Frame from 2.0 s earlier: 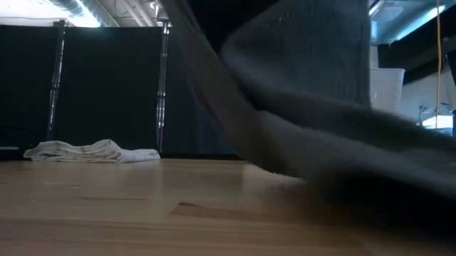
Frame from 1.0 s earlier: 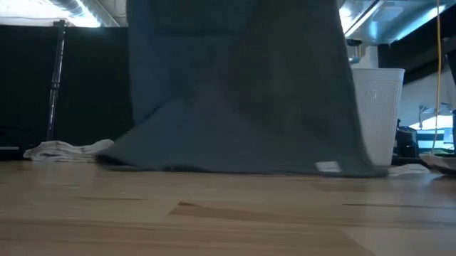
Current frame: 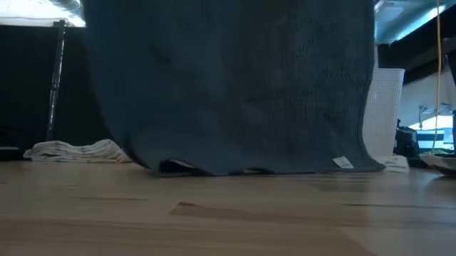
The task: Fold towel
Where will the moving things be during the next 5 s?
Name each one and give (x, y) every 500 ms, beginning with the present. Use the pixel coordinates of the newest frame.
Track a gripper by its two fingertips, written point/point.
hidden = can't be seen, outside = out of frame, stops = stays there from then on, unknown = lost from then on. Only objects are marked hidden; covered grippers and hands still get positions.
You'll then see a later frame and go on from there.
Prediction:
dark gray towel: (232, 82) (230, 100) (232, 110) (244, 94) (238, 99) (231, 104) (213, 115) (185, 121) (164, 124) (157, 132) (157, 146)
right gripper: outside outside outside outside outside outside outside outside outside (235, 11)/(239, 15) (217, 39)/(222, 44)

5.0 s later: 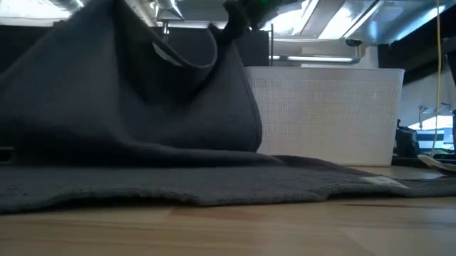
dark gray towel: (157, 146) (167, 155) (175, 160) (175, 151) (175, 142) (177, 138) (184, 140) (192, 140) (214, 163) (224, 178) (226, 181)
left gripper: outside (104, 19)/(107, 16) (73, 40)/(76, 36) outside outside outside outside outside outside outside (109, 119)/(115, 115)
right gripper: (217, 39)/(222, 44) (208, 33)/(212, 38) (217, 47)/(222, 52) (261, 59)/(266, 62) (304, 70)/(311, 73) (350, 90)/(357, 92) (386, 111)/(393, 113) (405, 105)/(412, 108) (422, 119)/(428, 122) outside (269, 112)/(275, 117)

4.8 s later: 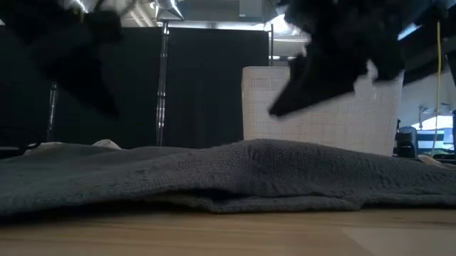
dark gray towel: (224, 178) (228, 185) (231, 192) (232, 193) (232, 193) (230, 192) (228, 188) stops
left gripper: (113, 118)/(118, 114) (104, 121)/(109, 117) (94, 123)/(100, 120) (127, 131)/(133, 128) (135, 152)/(141, 149) (128, 155)/(133, 153) (113, 155)/(119, 153) (117, 149)/(124, 147) (120, 144)/(128, 143) outside outside
right gripper: (269, 112)/(275, 117) outside outside (251, 112)/(257, 116) (256, 154)/(266, 156) (258, 153)/(267, 155) (261, 150)/(270, 153) (256, 140)/(266, 145) (253, 132)/(263, 139) outside outside

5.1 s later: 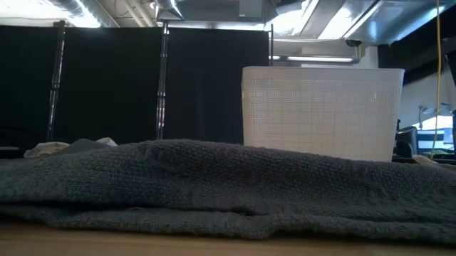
dark gray towel: (228, 188) (228, 188) (228, 188) (228, 189) (228, 189) (234, 189) (232, 180) (222, 165) (214, 154) stops
right gripper: outside outside outside outside outside outside outside outside (316, 6)/(320, 10) (324, 9)/(328, 12) (356, 33)/(361, 36)

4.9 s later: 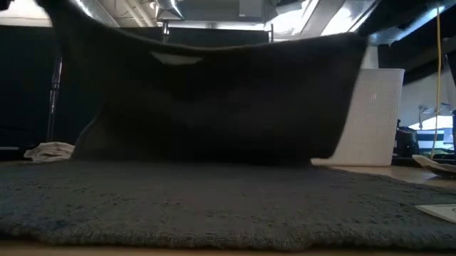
dark gray towel: (214, 155) (222, 154) (228, 154) (228, 163) (227, 181) (221, 199) stops
left gripper: outside outside outside outside outside outside outside outside (77, 57)/(84, 55) (99, 83)/(107, 80) (95, 129)/(104, 127)
right gripper: (356, 33)/(361, 36) outside outside outside outside outside (389, 146)/(403, 159) (360, 144)/(376, 154) (307, 127)/(313, 132) (272, 132)/(278, 140) (288, 147)/(294, 156)

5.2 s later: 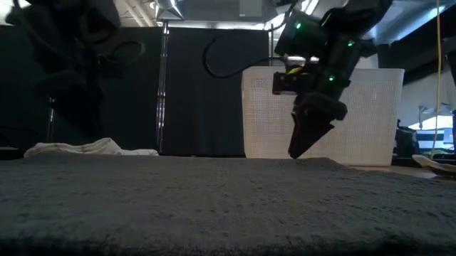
dark gray towel: (221, 199) (221, 199) (221, 199) (221, 199) (221, 187) (218, 162) (216, 147) (221, 139) (224, 139) (226, 146) (228, 151)
left gripper: (90, 138)/(101, 137) (81, 156)/(88, 154) (71, 159)/(79, 159) (61, 163)/(70, 163) (69, 142)/(77, 141) (96, 119)/(102, 118) (79, 102)/(85, 101) (52, 79)/(59, 78) (18, 81)/(25, 79) (1, 103)/(5, 101) (0, 117)/(1, 115)
right gripper: (289, 152)/(295, 159) (304, 159)/(311, 166) (305, 162)/(312, 166) (306, 165)/(313, 167) (316, 127)/(323, 130) (315, 99)/(322, 103) (341, 93)/(347, 97) (387, 79)/(394, 83) (437, 86)/(440, 90) (455, 110)/(455, 114) (455, 124)/(455, 128)

